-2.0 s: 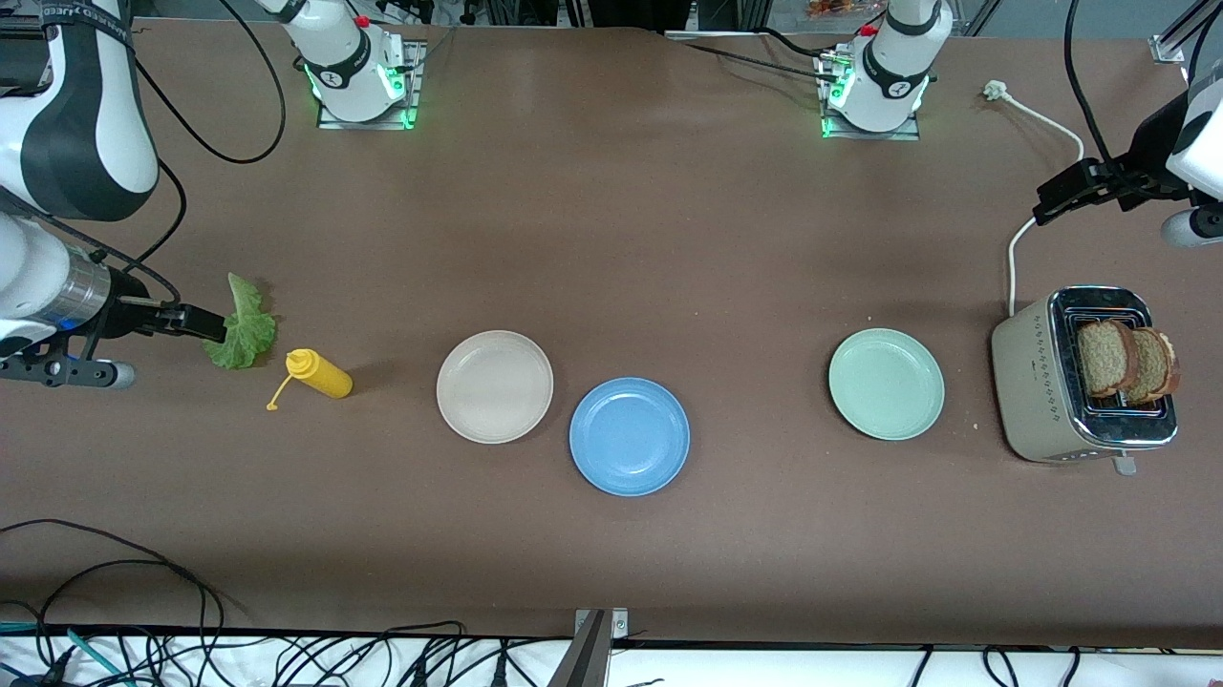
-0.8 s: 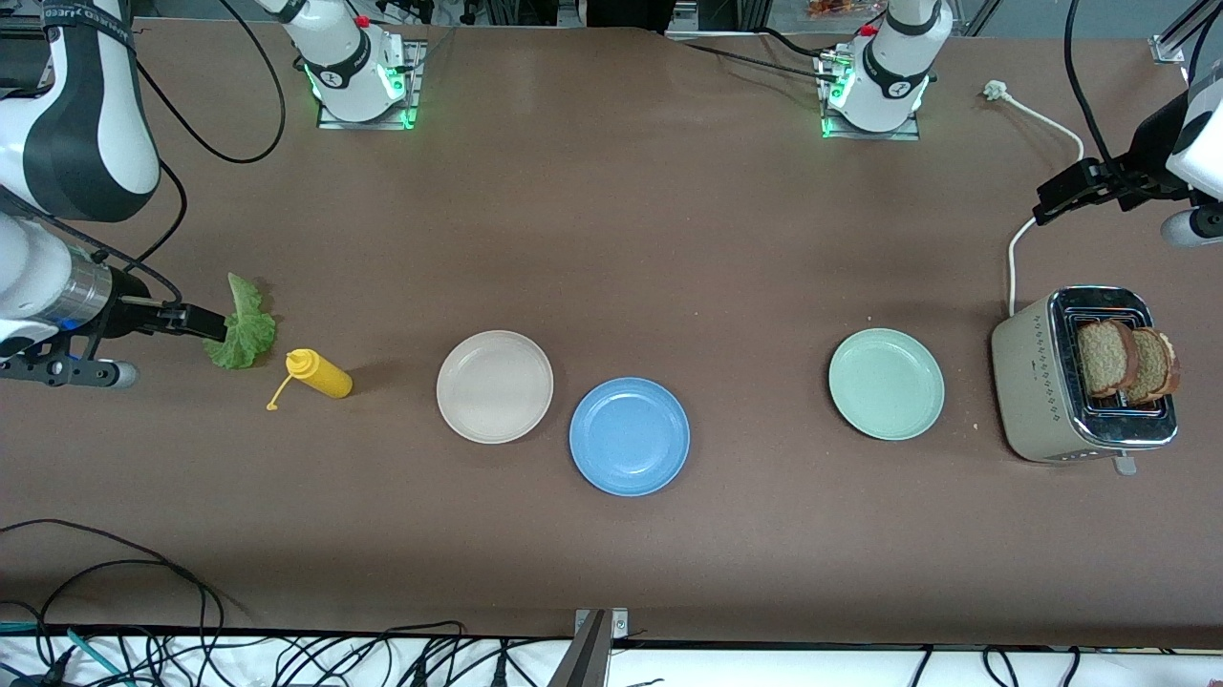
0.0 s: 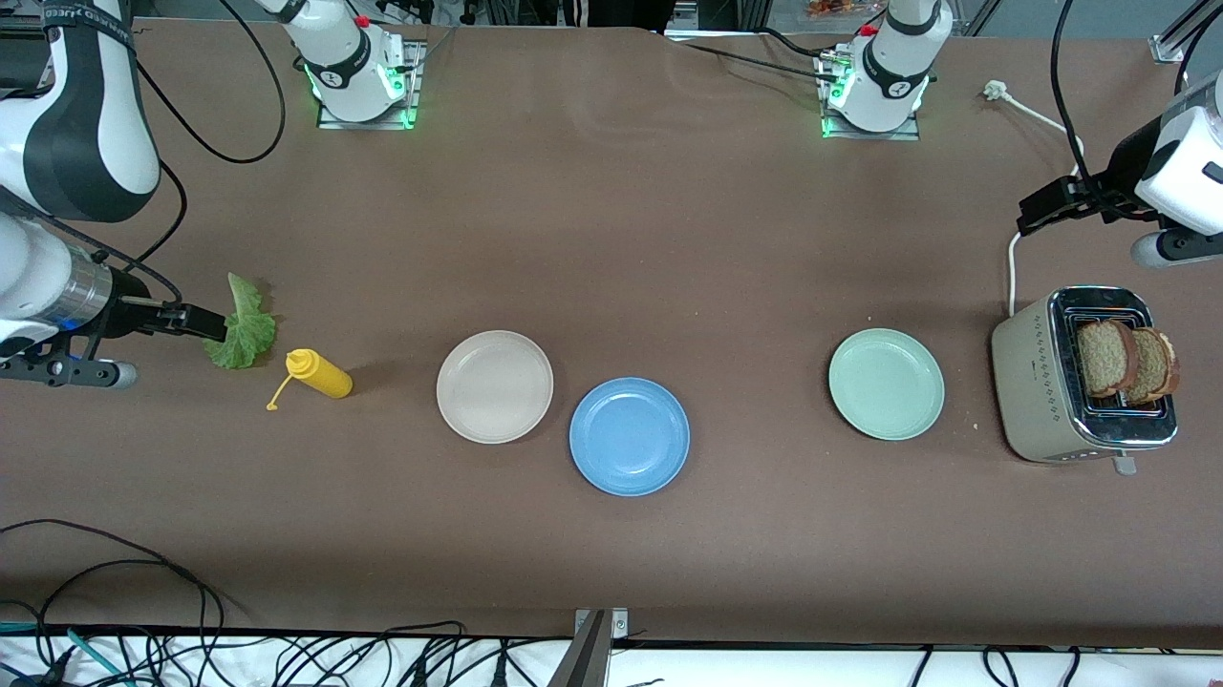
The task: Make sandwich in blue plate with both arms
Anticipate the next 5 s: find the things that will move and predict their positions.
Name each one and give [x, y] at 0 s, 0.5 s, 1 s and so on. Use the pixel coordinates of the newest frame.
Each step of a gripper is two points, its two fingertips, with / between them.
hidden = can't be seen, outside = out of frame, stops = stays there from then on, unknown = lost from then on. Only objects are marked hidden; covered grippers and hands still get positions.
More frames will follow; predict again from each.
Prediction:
slice of bread: [1099, 359] [1099, 359] [1099, 359] [1099, 359] [1099, 359] [1099, 359] [1099, 359] [1097, 359] [1103, 355] [1105, 349] [1066, 350]
robot's left gripper: [1022, 227]/[1099, 215] [1035, 233]/[1118, 220] [1086, 261]/[1165, 252] [1080, 320]/[1151, 317] [1072, 342]/[1139, 341] [1078, 341]/[1142, 341] [1084, 345]/[1146, 346] [1090, 346]/[1121, 347] [1106, 347]/[1114, 347] [1143, 324]/[1150, 325] [1117, 325]/[1124, 326]

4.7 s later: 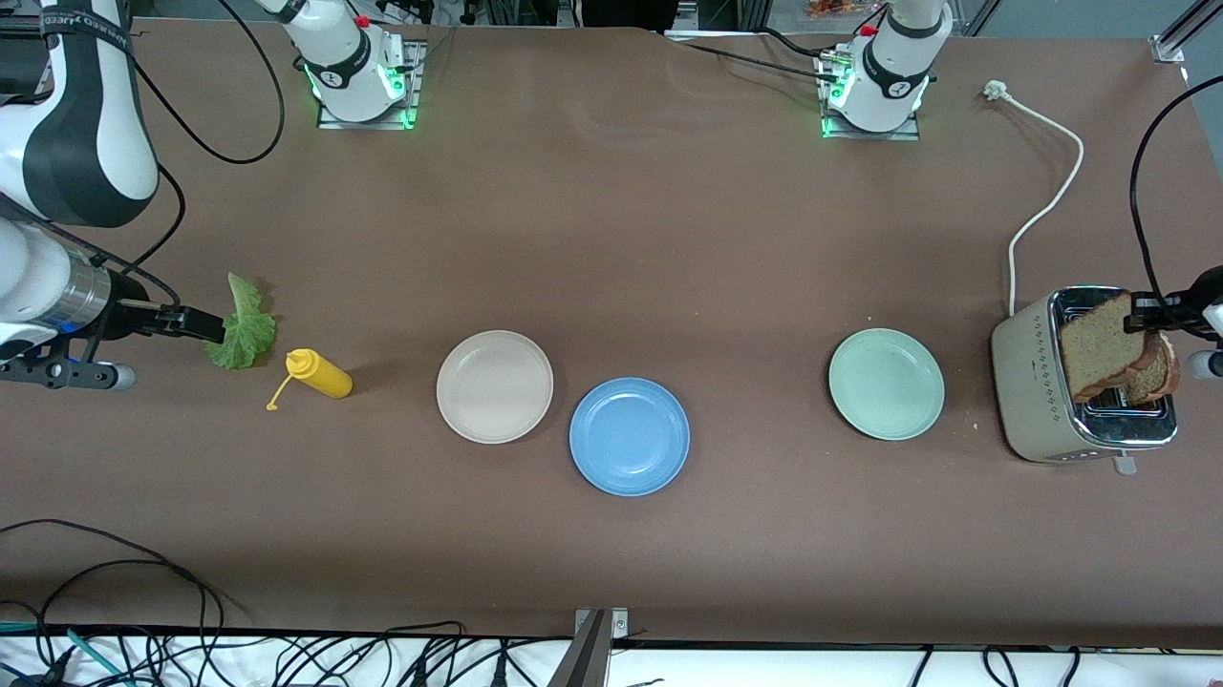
slice of bread: [1103, 347] [1034, 352] [965, 356] [831, 360] [710, 381] [665, 404] [630, 417] [624, 421] stops
robot's left gripper: [1130, 324]/[1137, 324] [1106, 326]/[1113, 327] [1011, 334]/[1016, 335] [851, 341]/[854, 342] [727, 367]/[729, 367] [685, 387]/[688, 387] [640, 400]/[643, 400] [641, 406]/[644, 406] stops
robot's right gripper: [153, 329]/[217, 336] [153, 329]/[217, 336] [153, 329]/[218, 336] [153, 330]/[218, 337] [154, 330]/[218, 337] [153, 330]/[218, 337] [153, 330]/[218, 337] [147, 330]/[211, 336] [155, 309]/[216, 316] [188, 290]/[243, 297] [204, 300]/[255, 304]

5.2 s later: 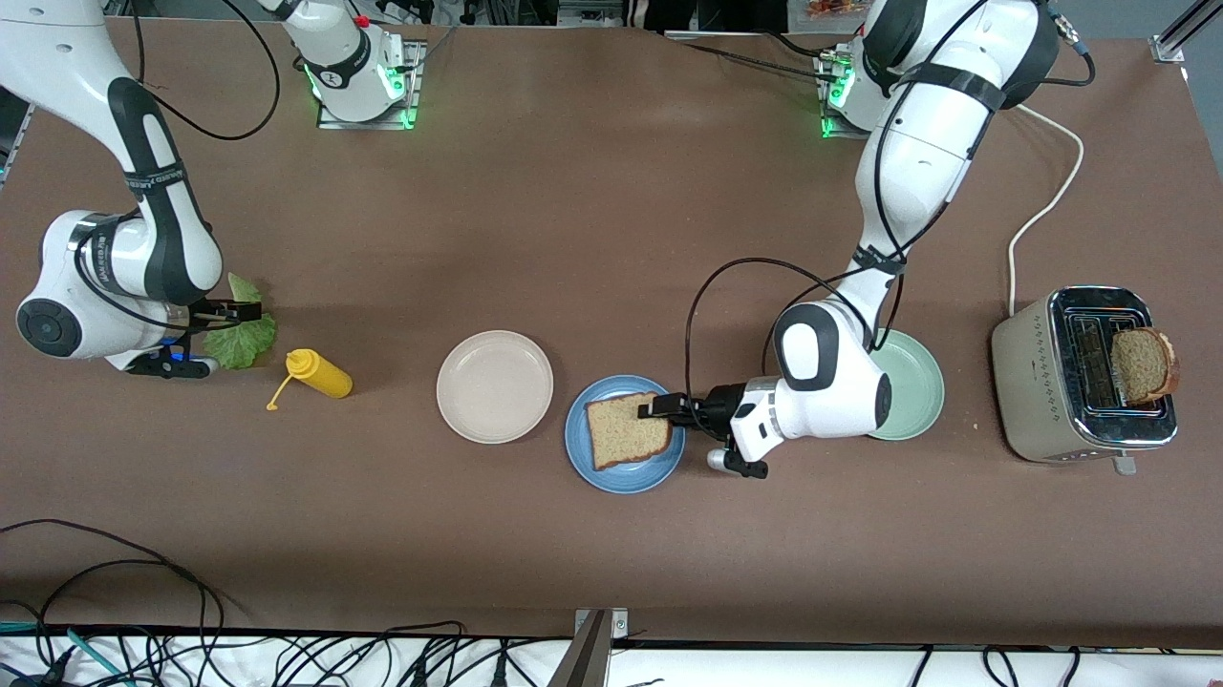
green lettuce leaf: [241, 328] [241, 328] [239, 328] [223, 331] [175, 322] [142, 304] [224, 309] [375, 339] [527, 370] [606, 393] [632, 407]
robot's left gripper: [640, 412]/[661, 419] [677, 430]/[706, 440] [737, 426]/[764, 442] [819, 386]/[866, 404] [926, 323]/[991, 342] [1023, 277]/[1102, 289] [1074, 238]/[1159, 246] [1055, 208]/[1139, 214] [1063, 206]/[1146, 211] [1085, 208]/[1168, 210] [1088, 208]/[1172, 210]
robot's right gripper: [204, 303]/[254, 307] [208, 305]/[257, 307] [229, 305]/[254, 305] [233, 310]/[238, 310] [178, 305]/[183, 305] [136, 267]/[142, 267] [196, 273]/[202, 272] [381, 300]/[386, 300] [540, 332]/[545, 331] [618, 370]/[623, 368] [638, 387]/[642, 385]

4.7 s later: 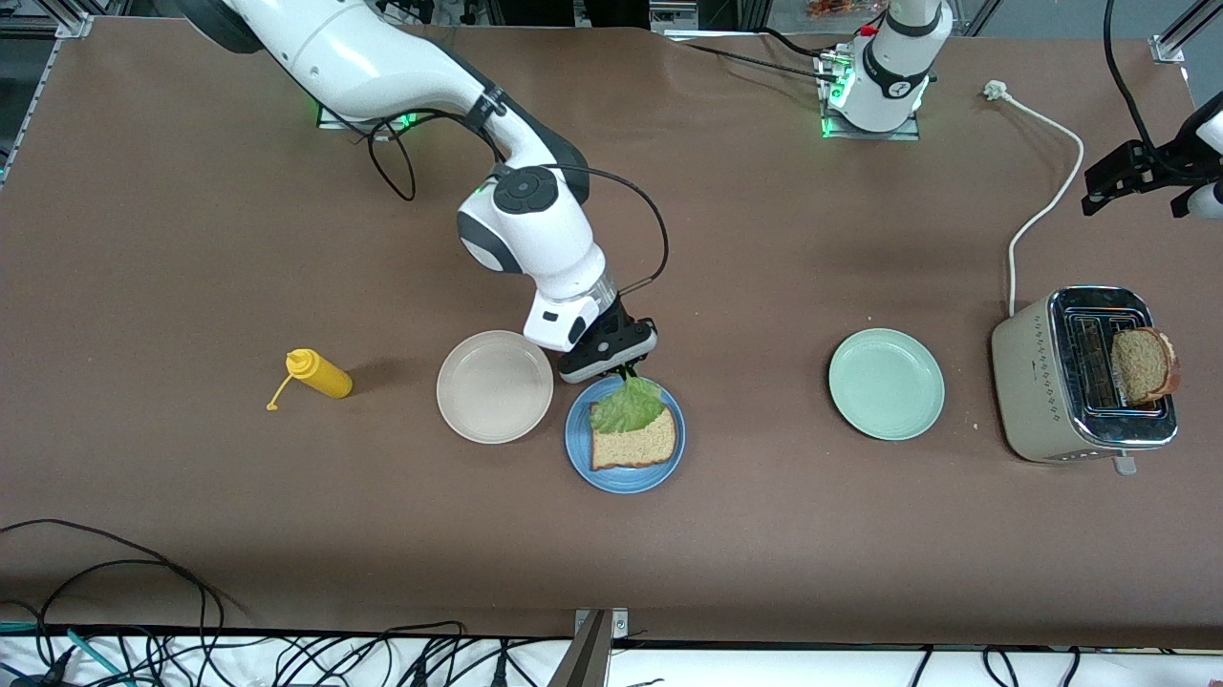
green lettuce leaf: [627, 403] [636, 411] [630, 425] [640, 433] [650, 441] stops
robot's right gripper: [628, 381]/[632, 379] [639, 393]/[643, 391] [633, 407]/[636, 405] [626, 413]/[653, 399] [610, 419]/[651, 399] [545, 394]/[595, 380] [417, 375]/[471, 354] [292, 354]/[343, 326] [219, 356]/[264, 323] [229, 360]/[265, 322] [241, 371]/[278, 326]

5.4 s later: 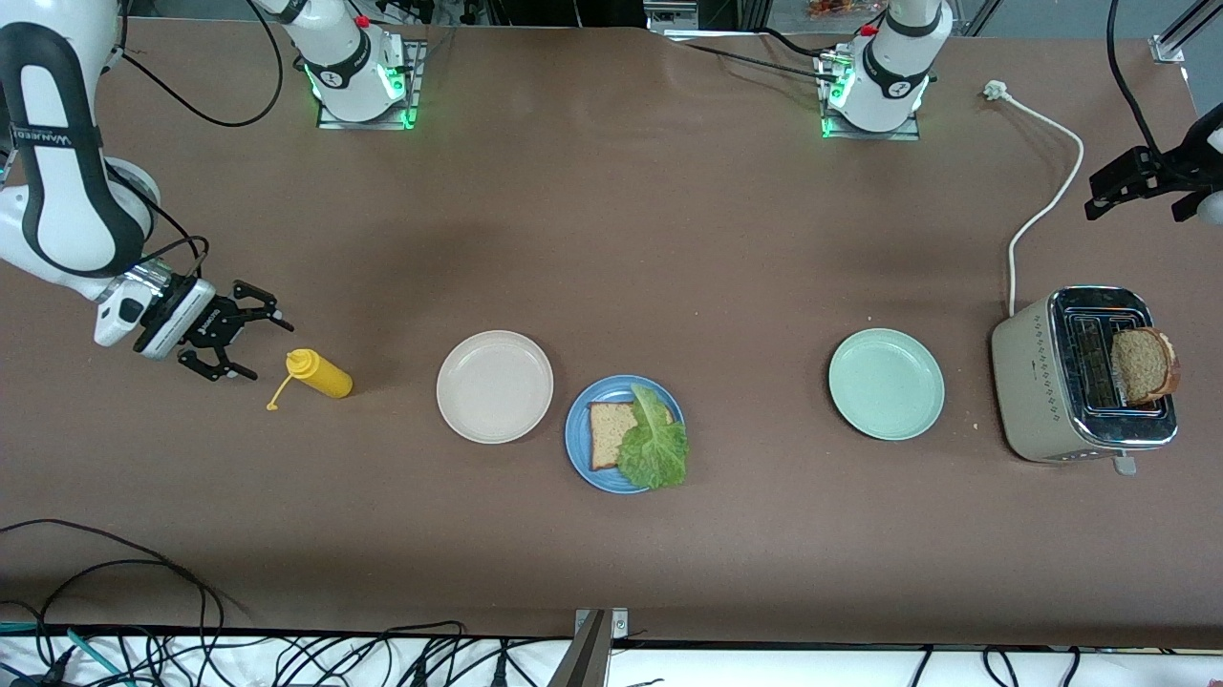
yellow mustard bottle: [319, 374] [319, 374] [319, 374] [318, 379] [317, 387] [315, 398] [346, 426] [431, 424] [498, 414] [518, 417] [538, 420]
robot's right gripper: [257, 374]/[290, 330] [281, 379]/[312, 334] [295, 390]/[323, 345] [313, 406]/[338, 361] [325, 405]/[344, 371] [337, 409]/[343, 399] [353, 448]/[360, 437] [430, 449]/[439, 439] [503, 430]/[511, 420] [529, 426]/[536, 417] [546, 435]/[550, 427]

